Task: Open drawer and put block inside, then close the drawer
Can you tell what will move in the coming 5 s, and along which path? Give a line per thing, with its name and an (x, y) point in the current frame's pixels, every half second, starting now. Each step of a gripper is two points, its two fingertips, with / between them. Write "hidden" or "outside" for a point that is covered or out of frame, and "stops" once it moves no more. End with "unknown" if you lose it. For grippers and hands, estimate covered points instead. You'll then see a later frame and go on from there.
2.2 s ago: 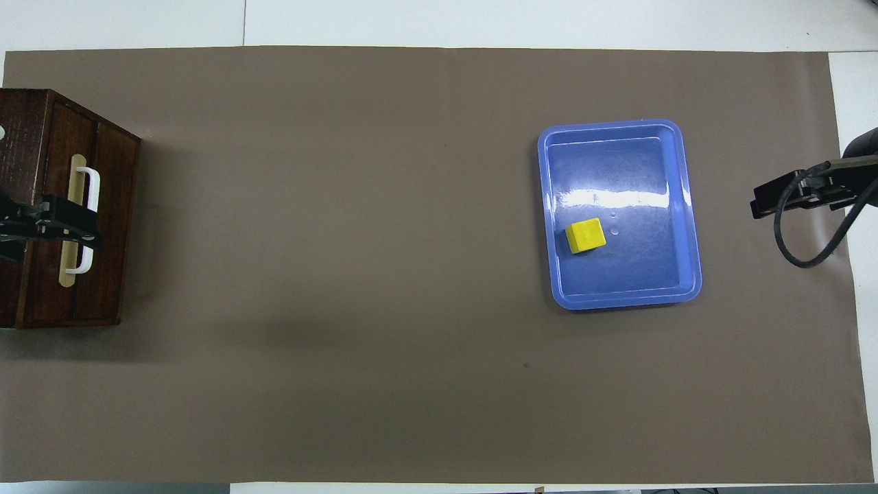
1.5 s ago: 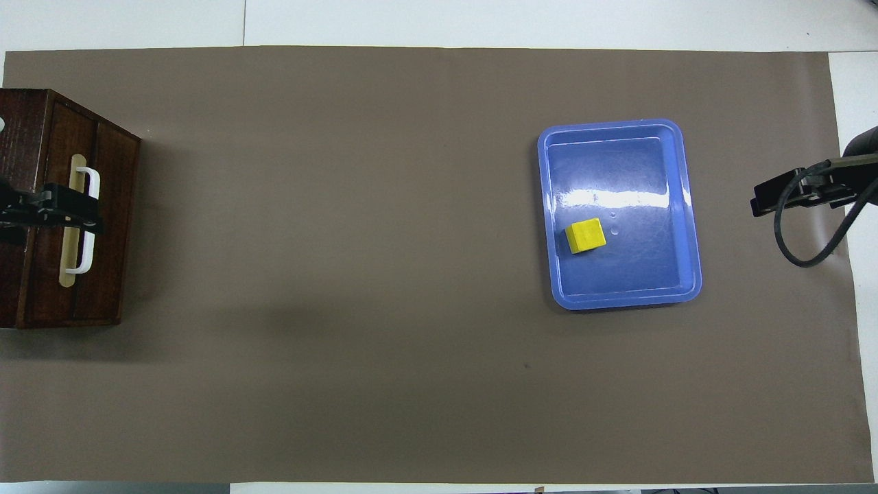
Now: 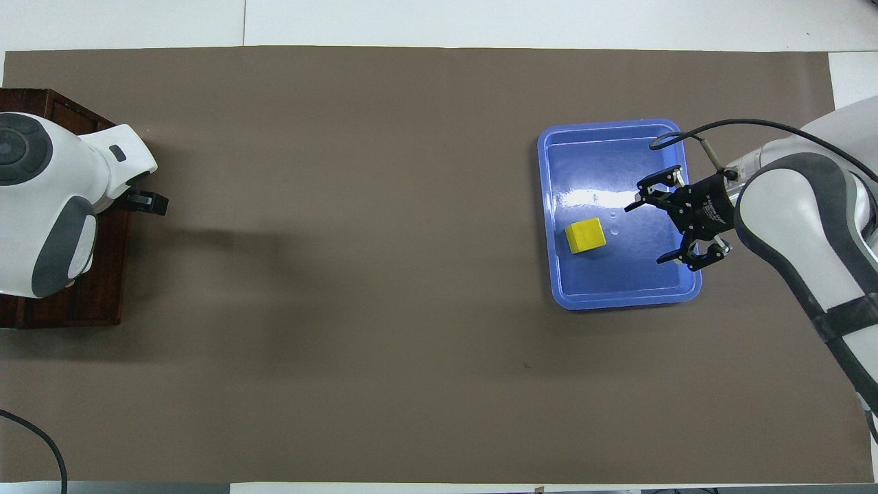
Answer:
yellow block: (586, 236) (586, 236) (586, 236) (586, 236) (586, 236) (586, 236) (586, 236) (587, 235) (582, 220) (534, 185) (451, 191)
wooden drawer with white handle: (19, 215) (19, 215) (19, 215) (19, 215) (32, 215) (84, 216) (107, 217) stops
robot's left gripper: (149, 204)/(88, 192) (149, 204)/(88, 191) (160, 205)/(100, 193) (148, 197)/(86, 184) (154, 204)/(93, 192) (246, 204)/(189, 198) (250, 202)/(193, 201) (247, 173)/(187, 192) (260, 172)/(215, 218) (292, 182)/(274, 245) (326, 163)/(338, 226)
robot's right gripper: (657, 257)/(628, 210) (626, 261)/(605, 215) (611, 245)/(595, 198) (604, 252)/(588, 206) (597, 260)/(579, 215) (600, 261)/(583, 216) (601, 260)/(584, 216) (595, 253)/(585, 226) (600, 233)/(590, 205) (541, 197)/(532, 165) (455, 210)/(448, 176)

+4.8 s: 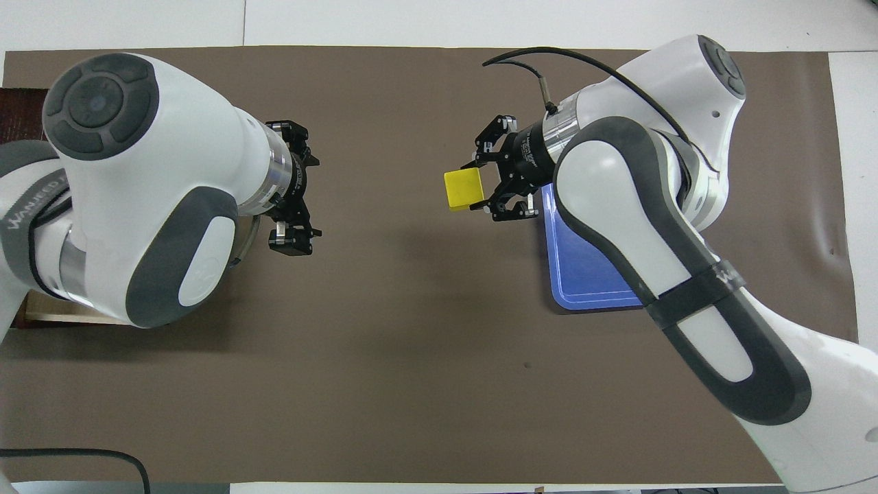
yellow block: (464, 188) (424, 198) (406, 203) (405, 204) (387, 203) (274, 204) (127, 205) (104, 235) (118, 248) (118, 248) (111, 248)
robot's left gripper: (311, 163)/(314, 229) (367, 172)/(382, 231) (390, 182)/(404, 238) (392, 189)/(400, 225) (386, 187)/(395, 223) (254, 181)/(264, 221) (124, 184)/(128, 224) (91, 214)/(94, 251) (94, 209)/(98, 263) (196, 180)/(194, 240) (184, 194)/(177, 249)
robot's right gripper: (474, 205)/(466, 172) (427, 214)/(424, 180) (412, 222)/(409, 188) (413, 224)/(409, 190) (420, 228)/(415, 171) (463, 204)/(457, 144) (607, 204)/(565, 160) (762, 186)/(695, 182) (819, 212)/(742, 218) (820, 230)/(747, 236) (832, 232)/(758, 237)

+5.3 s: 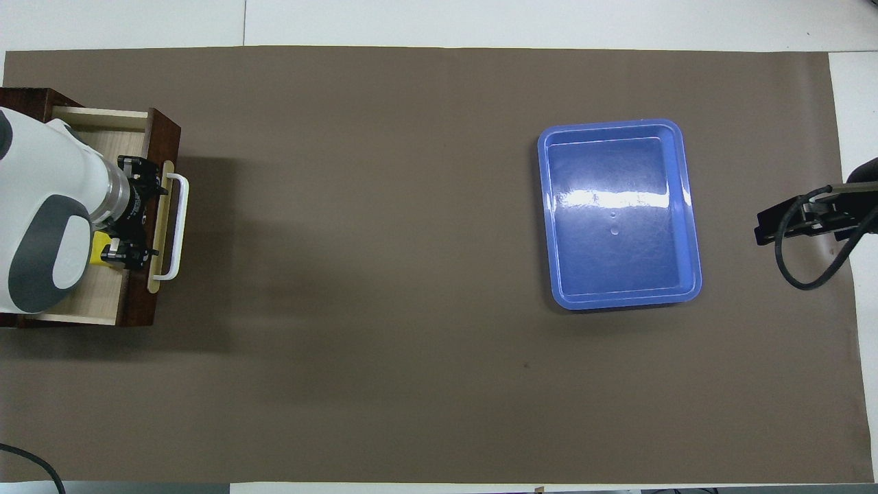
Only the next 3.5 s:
wooden drawer with white handle: (93, 217) (42, 217) (19, 217) stops
robot's left gripper: (158, 193)/(150, 248) (91, 195)/(81, 251) (68, 200)/(56, 256) (86, 204)/(52, 261) (108, 236)/(43, 274) (135, 237)/(66, 259) (129, 236)/(59, 256) (130, 234)/(58, 249)

